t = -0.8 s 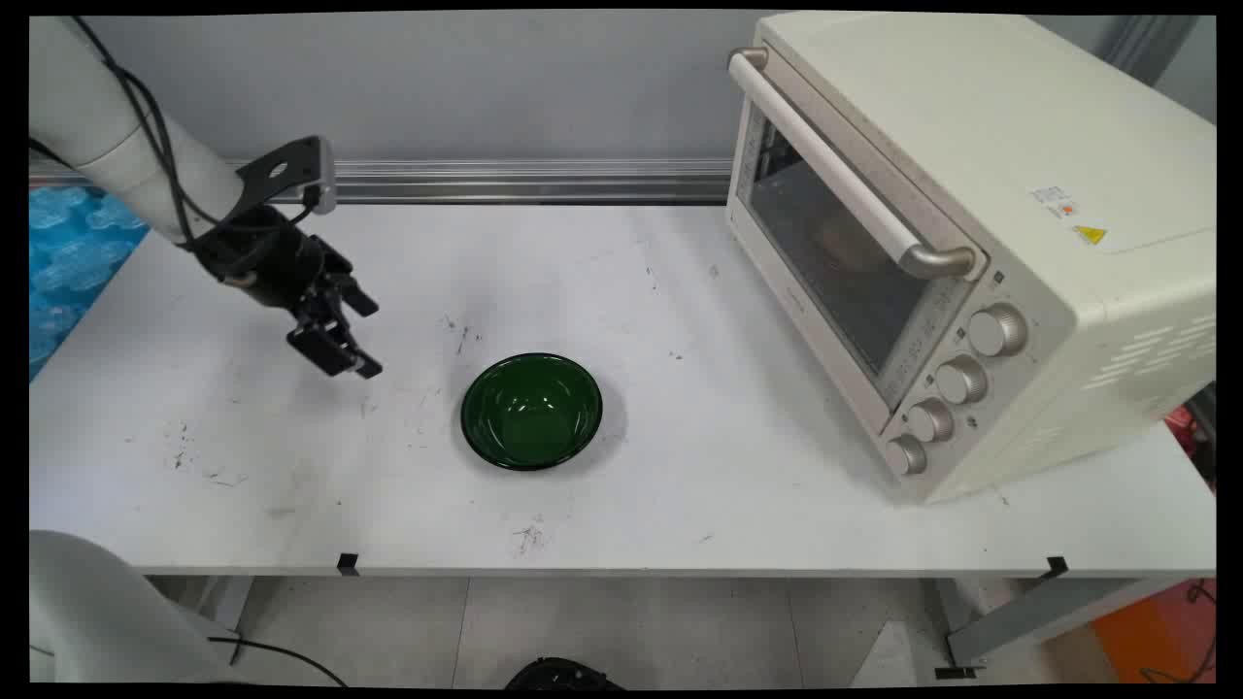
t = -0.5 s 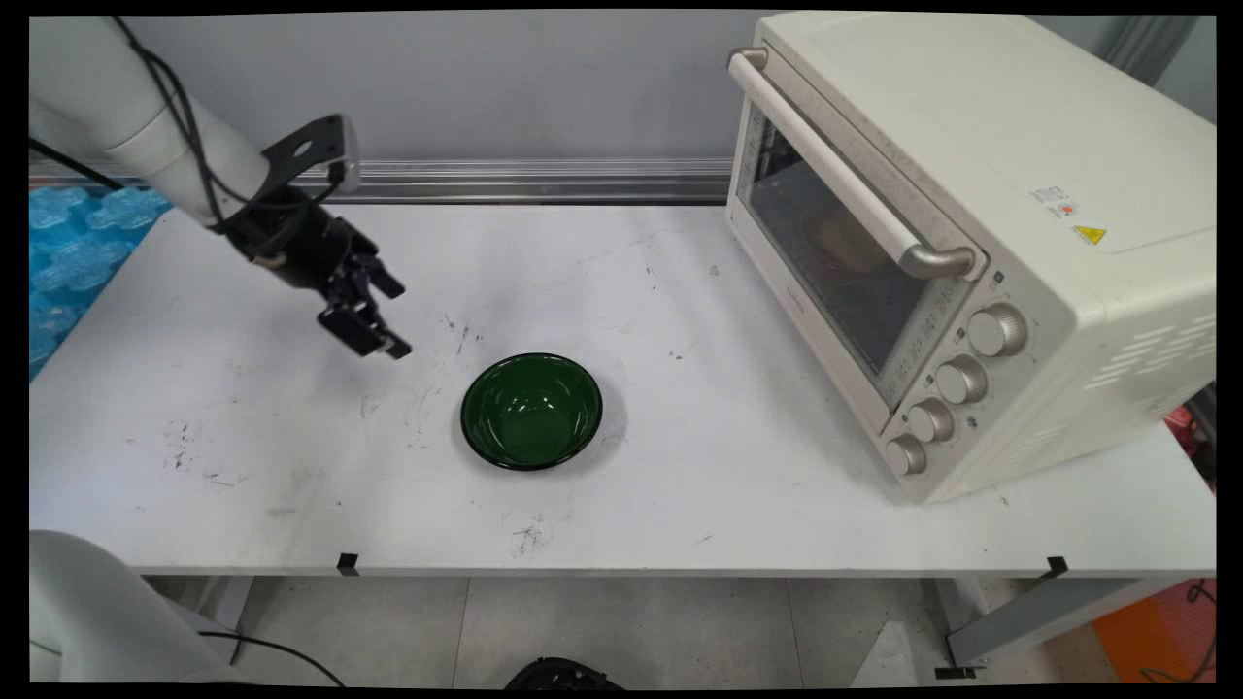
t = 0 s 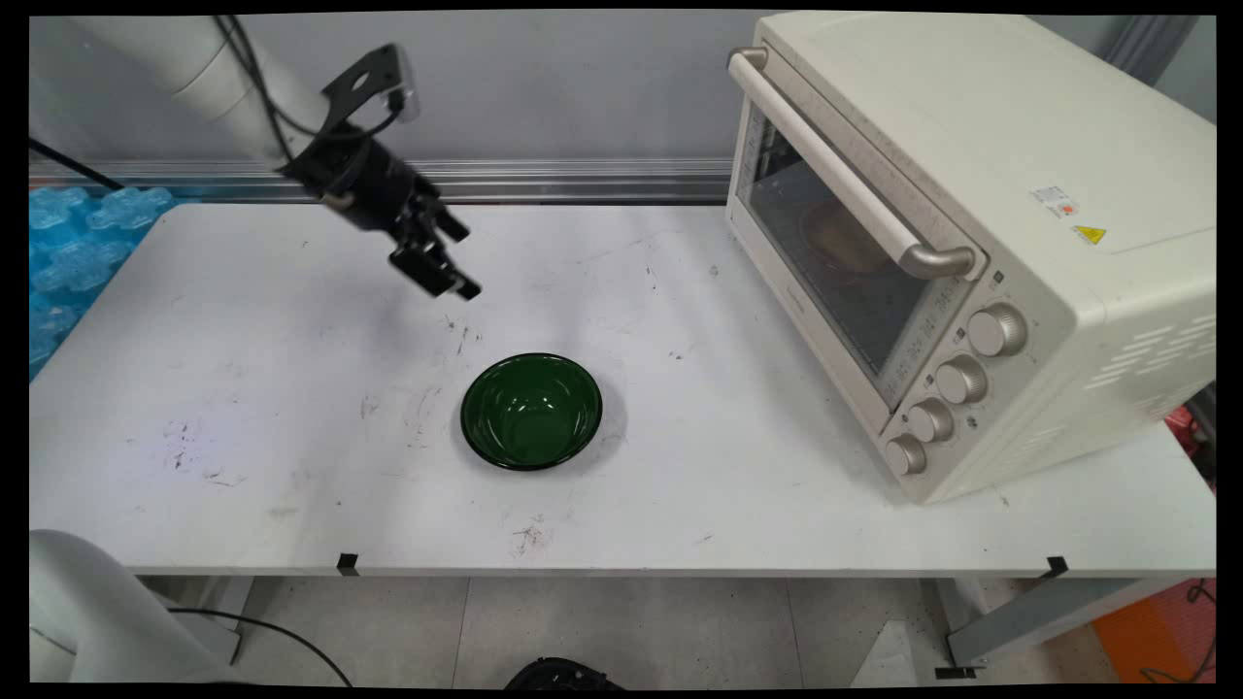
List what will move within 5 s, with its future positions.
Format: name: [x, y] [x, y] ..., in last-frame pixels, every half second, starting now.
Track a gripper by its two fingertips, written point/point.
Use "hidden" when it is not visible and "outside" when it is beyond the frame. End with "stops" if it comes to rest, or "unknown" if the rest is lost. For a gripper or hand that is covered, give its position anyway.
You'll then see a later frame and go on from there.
robot gripper: [474, 293]/[464, 235] [521, 231]/[508, 185] [569, 169]/[552, 136] [615, 132]/[596, 99] [662, 94]/[641, 63] [705, 80]/[683, 51] [748, 69]/[726, 42] [786, 64]/[763, 38] [800, 83]/[777, 55] [809, 98]/[786, 69] [820, 111]/[796, 83]

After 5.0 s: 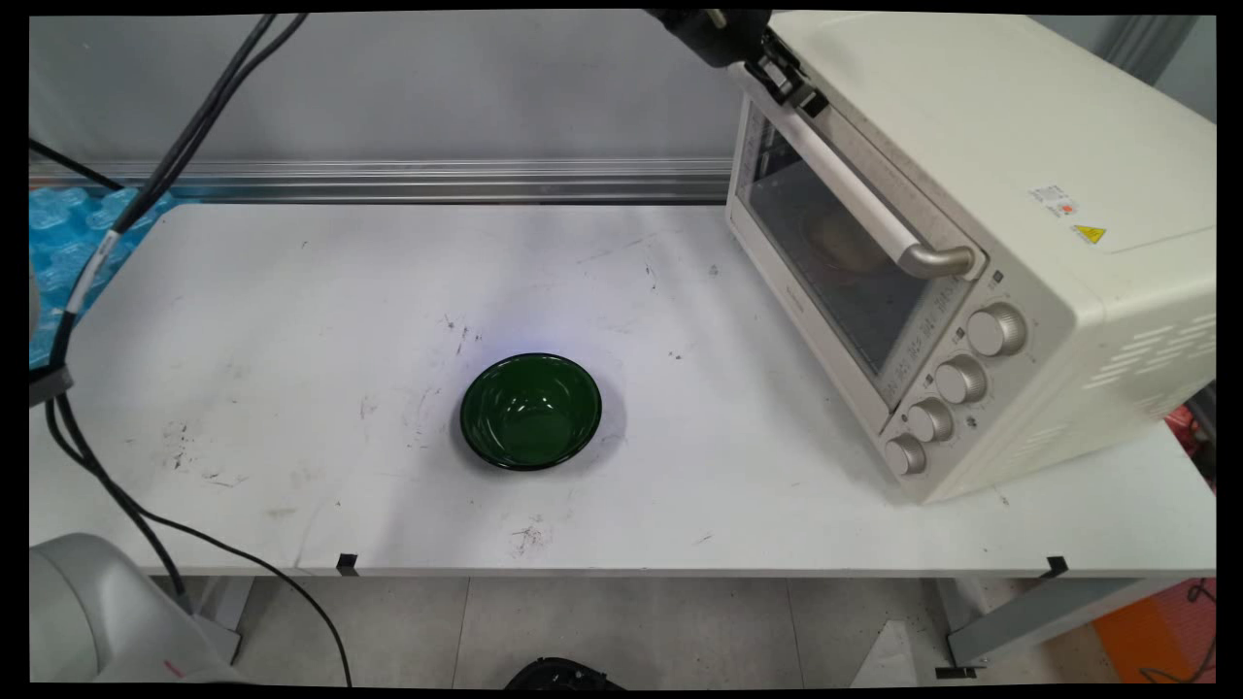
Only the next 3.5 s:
oven door with handle: [837, 227] [835, 227] [818, 235] [799, 244] [776, 257] [754, 271] [734, 285] [721, 299]
robot gripper: [820, 111]/[796, 83] [818, 123]/[800, 98] [785, 145]/[771, 120] [749, 167]/[740, 143] [717, 191]/[709, 167] [684, 216]/[677, 191] [657, 239]/[650, 213] [639, 258]/[629, 229]

